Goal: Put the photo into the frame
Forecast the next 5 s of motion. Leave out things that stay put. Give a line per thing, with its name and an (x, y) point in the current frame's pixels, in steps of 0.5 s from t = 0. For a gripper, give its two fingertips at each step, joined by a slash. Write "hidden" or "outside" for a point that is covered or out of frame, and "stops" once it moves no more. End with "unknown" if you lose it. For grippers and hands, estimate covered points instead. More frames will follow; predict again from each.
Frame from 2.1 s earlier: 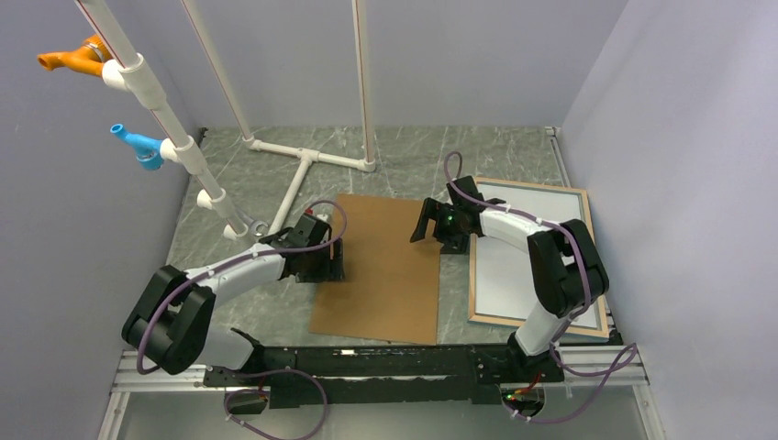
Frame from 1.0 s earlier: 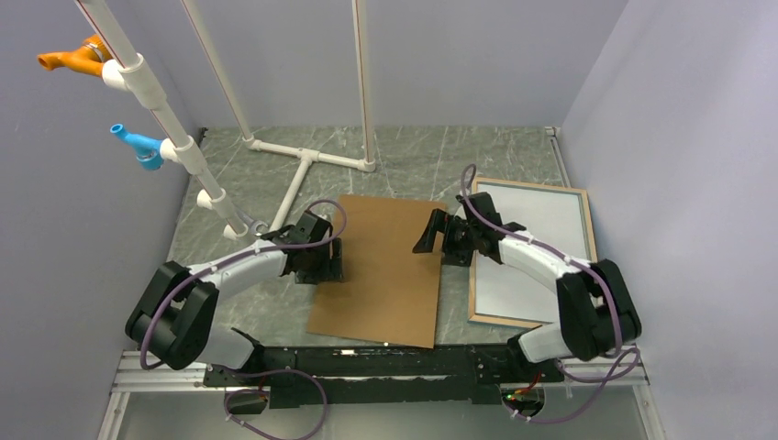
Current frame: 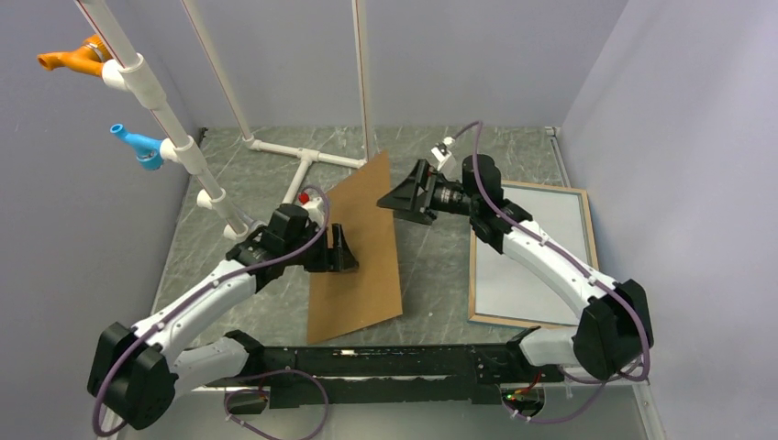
brown backing board: (356, 248) (331, 241) (318, 238) (308, 239) (297, 240) (284, 242) (295, 243) (299, 243) (304, 243) (307, 241) (310, 236)
wooden picture frame: (535, 254) (535, 254) (535, 254) (535, 254) (535, 254) (535, 254) (535, 254) (535, 254) (526, 255) (502, 254) (473, 253)
robot's left gripper: (337, 264)/(358, 264) (309, 247)/(335, 246) (286, 230)/(316, 225) (286, 226)/(315, 218) (274, 228)/(297, 222) (269, 230)/(287, 227) (280, 230)/(280, 230) (284, 234)/(284, 234) stops
robot's right gripper: (377, 202)/(391, 213) (333, 208)/(343, 218) (316, 219)/(324, 228) (303, 231)/(308, 239) (298, 239)/(303, 249) (337, 233)/(364, 237) (446, 239)/(479, 246) (462, 257)/(480, 259) (468, 259)/(470, 259) (423, 266)/(424, 266) (392, 261)/(418, 262)

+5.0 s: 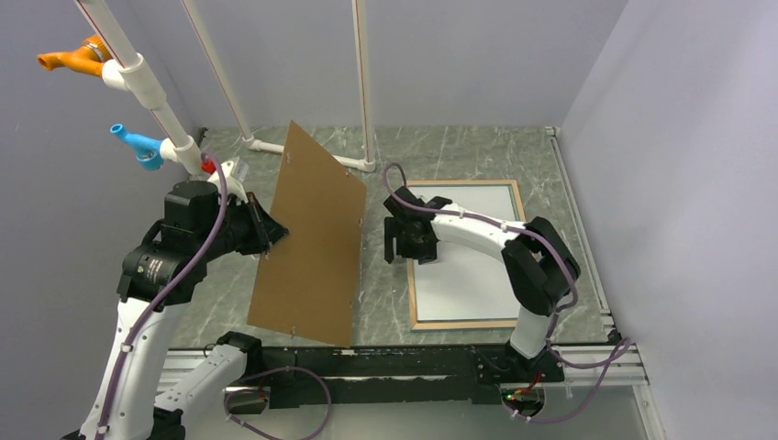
brown backing board: (310, 236) (329, 227) (358, 206) (371, 204) (376, 205) (394, 202) (436, 188) (476, 178) (507, 176) (510, 183) (505, 189)
wooden picture frame: (470, 253) (470, 253) (470, 253) (470, 253) (470, 253) (470, 253) (470, 253) (470, 253) (470, 253) (470, 253) (454, 255)
robot's left gripper: (287, 230)/(287, 230) (299, 226)/(299, 226) (311, 207)/(311, 207) (316, 204)/(316, 204) (317, 206)/(318, 205) (311, 218)/(326, 209) (302, 238)/(329, 227) (351, 265)/(380, 263) (388, 289)/(415, 290) (402, 292)/(415, 293) (394, 288)/(394, 288)
robot's right gripper: (391, 260)/(419, 261) (414, 234)/(441, 243) (426, 220)/(433, 229) (437, 206)/(430, 209) (435, 214)/(434, 214) (441, 205)/(441, 205) (479, 195)/(479, 195) (510, 187)/(510, 188) (533, 188)/(533, 188) (536, 194)/(536, 194) (533, 197)/(533, 197)

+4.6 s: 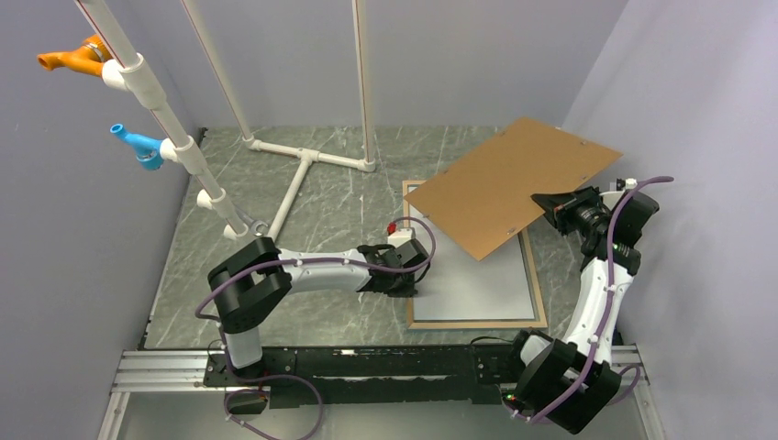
brown backing board: (509, 185) (503, 191) (482, 200) (467, 208) (449, 215) (437, 218) (433, 215) (433, 215) (432, 216) (430, 219) (424, 226)
wooden picture frame: (469, 253) (448, 255) (417, 258) (403, 259) stops
robot's left gripper: (407, 292)/(410, 292) (384, 289)/(384, 289) (350, 298)/(350, 298) (329, 300)/(347, 300) (332, 288)/(357, 288) (334, 281)/(355, 289) (358, 276)/(383, 294) (361, 277)/(385, 296) (350, 265)/(375, 281) (325, 266)/(351, 277) (318, 286)/(339, 289)
robot's right gripper: (535, 195)/(535, 196) (531, 199)/(531, 200) (516, 202)/(516, 203) (493, 211)/(493, 211) (488, 211)/(488, 211) (466, 209)/(466, 210) (461, 209)/(461, 209) (461, 209)/(461, 209) (461, 208)/(462, 209) (462, 215)/(462, 215) (459, 219)/(459, 219)

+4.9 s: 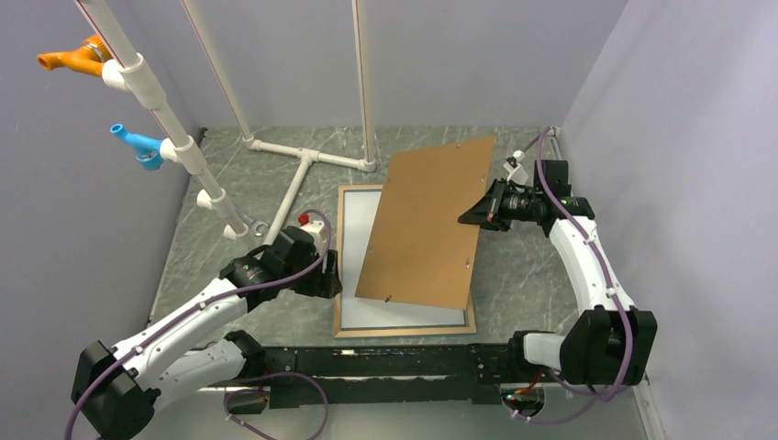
brown backing board: (425, 225) (412, 237) (406, 246) (402, 245) (400, 242) (401, 245) (403, 248) (404, 250) stops
robot's left gripper: (318, 284)/(341, 288) (313, 301)/(328, 299) (319, 298)/(332, 296) (324, 295)/(336, 293) (329, 293)/(340, 291) (329, 292)/(340, 291) (329, 292)/(340, 291) (328, 292)/(339, 290) (325, 290)/(338, 289) (316, 286)/(339, 284) (325, 290)/(347, 288)
robot's right gripper: (459, 219)/(460, 219) (446, 226)/(446, 226) (438, 231)/(439, 232) (435, 226)/(435, 227) (432, 225)/(432, 225) (430, 228)/(432, 230) (416, 235)/(438, 244) (420, 239)/(448, 245) (429, 240)/(460, 243) (439, 242)/(471, 245) (445, 265)/(478, 270)

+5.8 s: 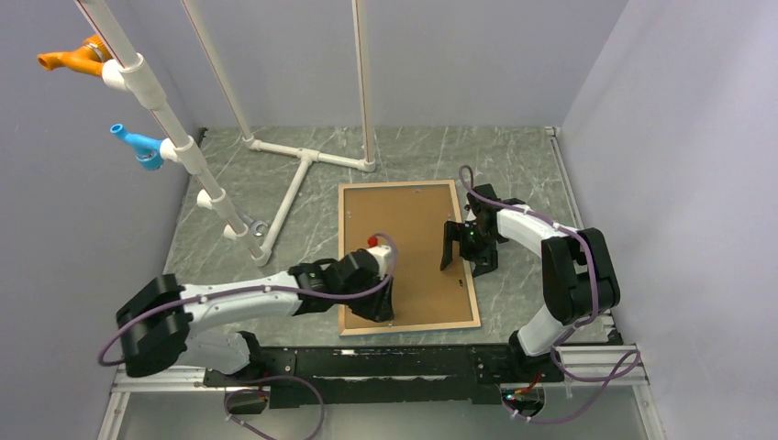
robot's left gripper: (383, 313)/(393, 317) (398, 325)/(406, 329) (393, 322)/(401, 325) (379, 320)/(387, 322) (377, 320)/(385, 323) (376, 320)/(383, 322) (346, 313)/(355, 314) (345, 302)/(361, 304) (321, 279)/(349, 278) (324, 290)/(351, 290) (318, 307)/(346, 306)
robot's right gripper: (442, 268)/(472, 274) (442, 268)/(472, 275) (442, 268)/(473, 274) (443, 268)/(473, 274) (455, 272)/(462, 273) (458, 272)/(459, 272) (459, 271)/(461, 272) (457, 270)/(463, 270) (445, 259)/(473, 263) (436, 277)/(464, 279) (423, 286)/(453, 284)

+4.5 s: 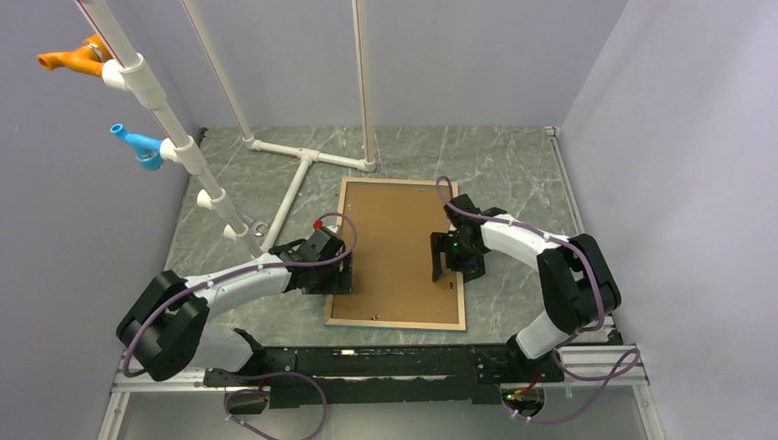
brown backing board: (397, 252) (391, 255) (387, 260) stops
wooden picture frame: (397, 252) (391, 255) (387, 260) stops
robot's left gripper: (325, 291)/(351, 291) (317, 307)/(345, 306) (312, 291)/(338, 289) (321, 282)/(338, 280) (323, 281)/(326, 280) (319, 280)/(331, 279) (315, 282)/(340, 280) (313, 289)/(338, 287) (311, 290)/(336, 287) (305, 280)/(330, 275) (317, 269)/(339, 264)
robot's right gripper: (434, 278)/(462, 280) (422, 286)/(453, 284) (422, 285)/(453, 284) (422, 285)/(453, 284) (422, 286)/(453, 284) (421, 286)/(454, 284) (424, 289)/(456, 288) (446, 290)/(451, 289) (447, 288)/(452, 288) (436, 265)/(465, 269) (425, 249)/(454, 256)

